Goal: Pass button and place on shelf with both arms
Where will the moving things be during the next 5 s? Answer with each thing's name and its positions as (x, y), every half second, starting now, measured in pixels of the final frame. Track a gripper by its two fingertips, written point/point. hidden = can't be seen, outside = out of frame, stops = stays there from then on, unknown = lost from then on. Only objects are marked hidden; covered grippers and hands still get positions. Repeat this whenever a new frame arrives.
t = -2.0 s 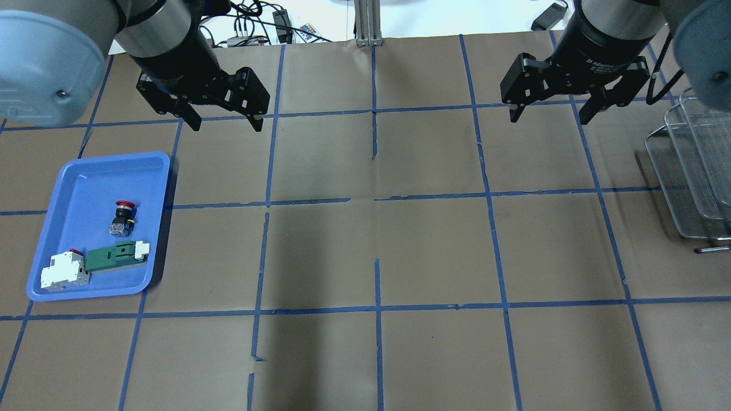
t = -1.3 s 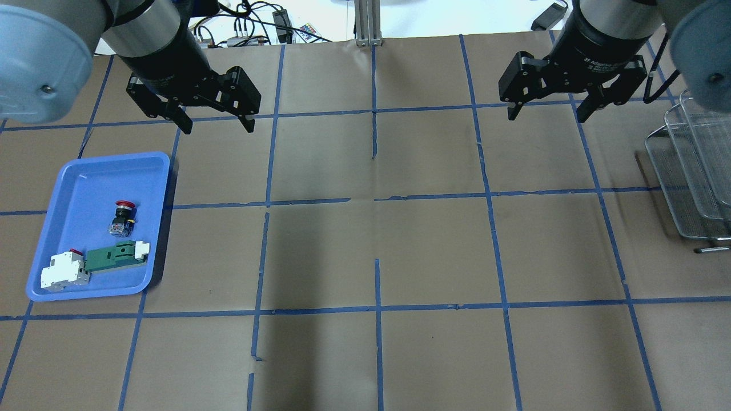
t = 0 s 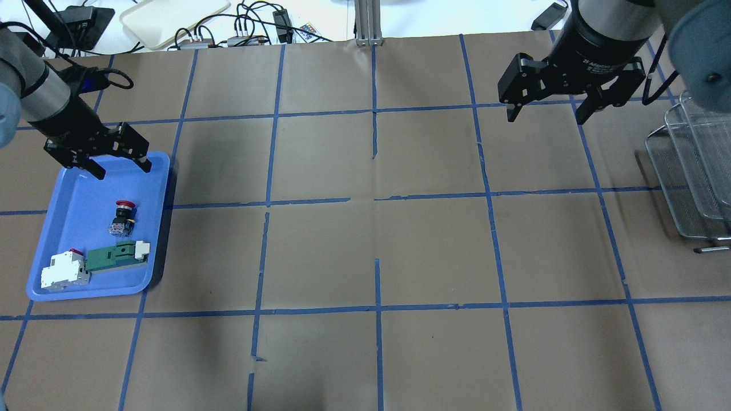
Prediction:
red push button: (122, 218) (122, 218) (122, 218) (122, 218) (121, 208) (138, 158) (234, 132) (334, 107) (421, 91) (473, 85) (505, 93)
robot's left gripper: (105, 176)/(147, 169) (95, 208)/(133, 204) (97, 222)/(133, 220) (107, 229)/(135, 227) (111, 219)/(126, 220) (126, 164)/(137, 172) (216, 123)/(221, 134) (331, 108)/(335, 123) (419, 91)/(423, 109) (467, 88)/(471, 109) (498, 96)/(501, 119)
robot's right gripper: (514, 118)/(579, 119) (513, 118)/(578, 119) (513, 119)/(578, 120) (513, 122)/(577, 123) (513, 125)/(577, 126) (514, 119)/(579, 120) (518, 117)/(582, 115) (549, 113)/(601, 98) (564, 131)/(592, 93) (562, 149)/(562, 96) (559, 133)/(556, 75)

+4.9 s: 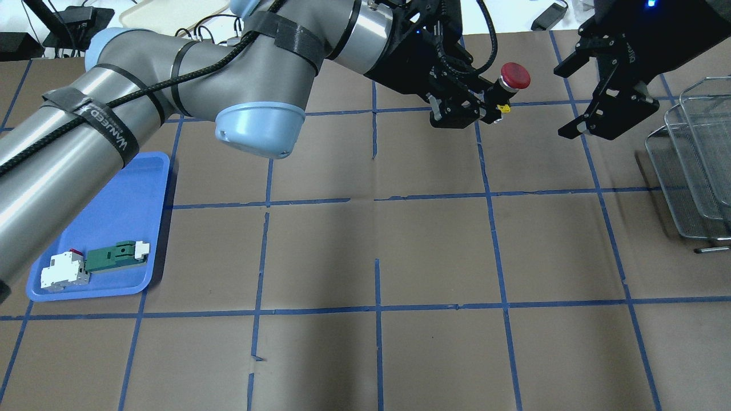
red push button: (503, 92) (514, 96) (515, 95) (515, 91) (513, 94) (511, 87) (511, 85) (565, 78) (670, 67) hidden hidden
robot's left gripper: (493, 95)/(496, 117) (504, 99)/(508, 122) (505, 97)/(508, 120) (506, 95)/(510, 119) (505, 97)/(509, 122) (500, 88)/(506, 125) (476, 79)/(491, 134) (399, 93)/(421, 140) (286, 127)/(314, 159) (219, 140)/(259, 160) (181, 140)/(236, 143)
robot's right gripper: (561, 135)/(559, 77) (537, 131)/(536, 71) (520, 129)/(522, 68) (509, 127)/(512, 68) (508, 112)/(509, 80) (508, 107)/(509, 78) (507, 106)/(508, 80) (530, 102)/(530, 76) (686, 75)/(687, 51) outside outside

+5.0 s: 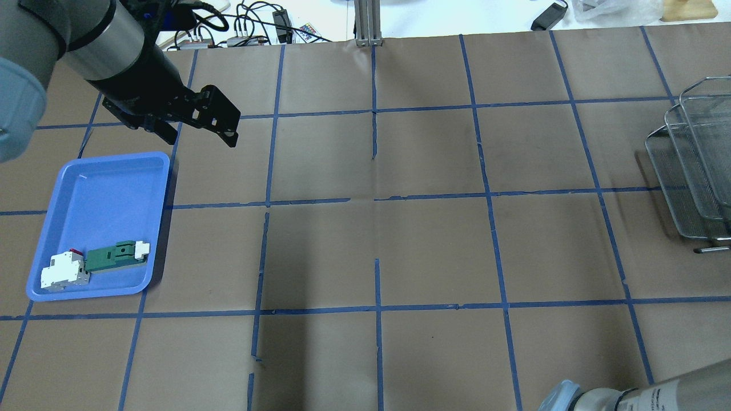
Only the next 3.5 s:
robot's left gripper: (179, 139)/(234, 141) (169, 132)/(226, 131) stops
robot's right gripper: outside outside outside outside (606, 107)/(643, 64) (500, 121)/(558, 96) (519, 110)/(583, 107) (526, 108)/(592, 110)

